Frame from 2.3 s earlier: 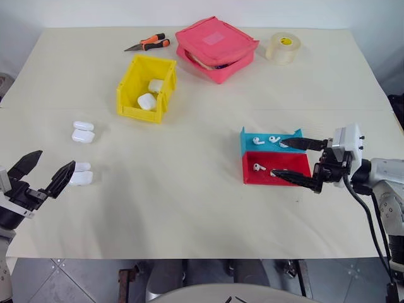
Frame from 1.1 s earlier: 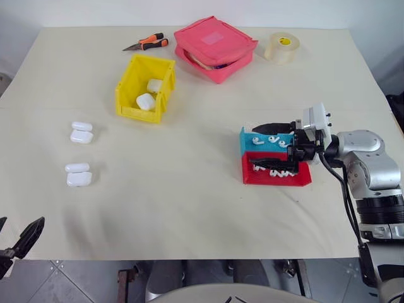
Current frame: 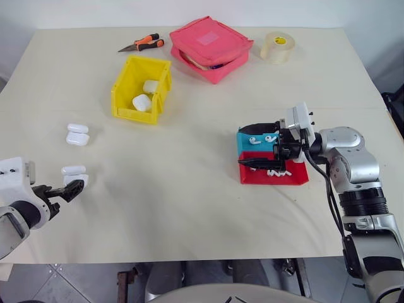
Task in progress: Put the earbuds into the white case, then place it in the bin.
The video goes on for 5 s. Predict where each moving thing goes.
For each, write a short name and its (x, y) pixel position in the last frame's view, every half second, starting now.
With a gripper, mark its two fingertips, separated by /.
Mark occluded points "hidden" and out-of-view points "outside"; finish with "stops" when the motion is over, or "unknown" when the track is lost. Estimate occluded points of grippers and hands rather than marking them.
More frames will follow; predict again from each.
white earbud case: (75, 177) (75, 177) (76, 176) (125, 158) (187, 136) (241, 116) (249, 149) (243, 177) (239, 180) (238, 182) (237, 184)
left gripper: (74, 184)/(83, 181) (78, 182)/(90, 181) (79, 179)/(91, 179) (127, 158)/(138, 165) (187, 132)/(198, 148) (241, 109)/(250, 132) (249, 140)/(257, 166) (244, 166)/(250, 193) (240, 169)/(247, 196) (239, 170)/(245, 198) (239, 173)/(245, 200)
right gripper: (238, 131)/(238, 162) (238, 132)/(238, 163) (239, 134)/(238, 164) (252, 138)/(247, 169) (268, 143)/(258, 174) (284, 150)/(269, 180) (299, 161)/(278, 187) (298, 166)/(279, 190) (284, 174)/(272, 190) (278, 175)/(270, 188) (279, 172)/(272, 183)

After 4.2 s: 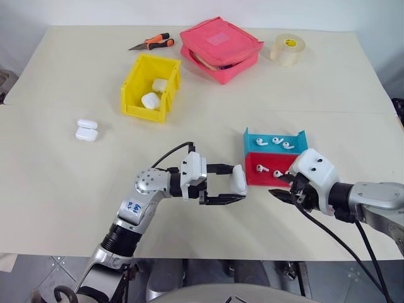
white earbud case: (238, 181) (237, 183) (237, 185) (237, 186) (237, 186) (237, 186) (237, 172) (235, 173) (232, 174) (229, 173) (235, 177)
white earbud: (279, 174) (279, 174) (279, 174) (279, 174) (279, 173) (275, 167) (267, 157) (237, 157) (234, 161) (231, 160) (238, 165)
left gripper: (239, 169)/(246, 197) (239, 171)/(245, 199) (239, 174)/(245, 201) (239, 175)/(244, 203) (238, 174)/(244, 202) (238, 174)/(244, 202) (238, 160)/(245, 188) (236, 162)/(244, 191) (233, 163)/(241, 193) (230, 162)/(238, 192) (236, 165)/(242, 196)
right gripper: (277, 177)/(268, 190) (278, 174)/(270, 186) (279, 171)/(273, 182) (279, 169)/(274, 178) (279, 170)/(274, 176) (275, 165)/(271, 170) (265, 152)/(261, 160) (235, 151)/(230, 160) (233, 154)/(229, 163) (230, 153)/(226, 162) (237, 158)/(233, 169)

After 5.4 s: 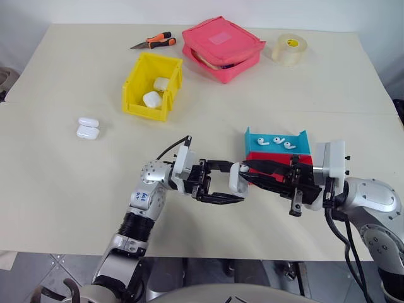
white earbud case: (238, 180) (234, 178) (232, 175) (227, 162) (223, 149) (219, 141) (217, 141) (215, 141) stops
white earbud: (243, 168) (239, 170) (237, 168) (231, 155) (225, 143) (220, 135) (218, 135) (215, 136) stops
left gripper: (239, 167)/(244, 199) (236, 166)/(241, 198) (234, 163)/(239, 194) (227, 151)/(236, 179) (221, 140)/(232, 165) (217, 133)/(230, 156) (215, 133)/(229, 156) (212, 133)/(227, 155) stops
right gripper: (242, 162)/(239, 173) (236, 165)/(235, 175) (237, 157)/(234, 177) (277, 162)/(268, 181) (317, 167)/(302, 185) (341, 167)/(319, 187) (322, 153)/(305, 170) (303, 138)/(292, 153) (292, 129)/(283, 143) (292, 132)/(285, 145) (290, 135)/(283, 148)

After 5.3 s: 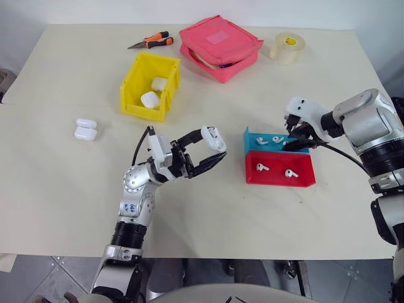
white earbud case: (213, 139) (213, 139) (219, 144) (233, 156) (239, 158) (241, 159) (241, 159) (239, 157) (235, 153) (236, 156) (228, 143)
white earbud: (213, 133) (213, 133) (220, 138) (236, 150) (242, 152) (244, 152) (245, 153) (243, 151) (238, 147) hidden hidden
white earbud: (287, 145) hidden (280, 130) (263, 141) (248, 153) (246, 160) (246, 164) (244, 162) (240, 159) hidden hidden
left gripper: (210, 131)/(227, 152) (209, 131)/(226, 152) (216, 135)/(231, 159) (232, 145)/(241, 173) (239, 147)/(246, 178) (240, 148)/(247, 178) (240, 148)/(248, 178) (238, 146)/(247, 176) (234, 142)/(244, 170) (237, 145)/(242, 171) (228, 133)/(234, 157)
right gripper: (288, 137)/(282, 150) (286, 140)/(282, 146) (279, 129)/(276, 135) (263, 135)/(258, 144) (249, 147)/(244, 156) (247, 155)/(242, 164) (246, 159)/(241, 169) (246, 157)/(241, 167) (266, 149)/(259, 162) (256, 144)/(253, 151) (256, 142)/(255, 146)

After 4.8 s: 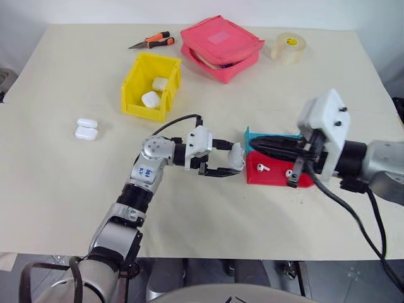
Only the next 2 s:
white earbud case: (237, 157) (216, 121) (195, 86) (172, 66) hidden
left gripper: (238, 147)/(241, 172) (213, 113)/(223, 134) (187, 79)/(205, 96) (155, 64)/(179, 76) (137, 71)/(164, 84)
right gripper: (250, 141)/(249, 144) (266, 143)/(263, 150) (282, 146)/(277, 155) (295, 135)/(285, 155) (295, 122)/(282, 150)

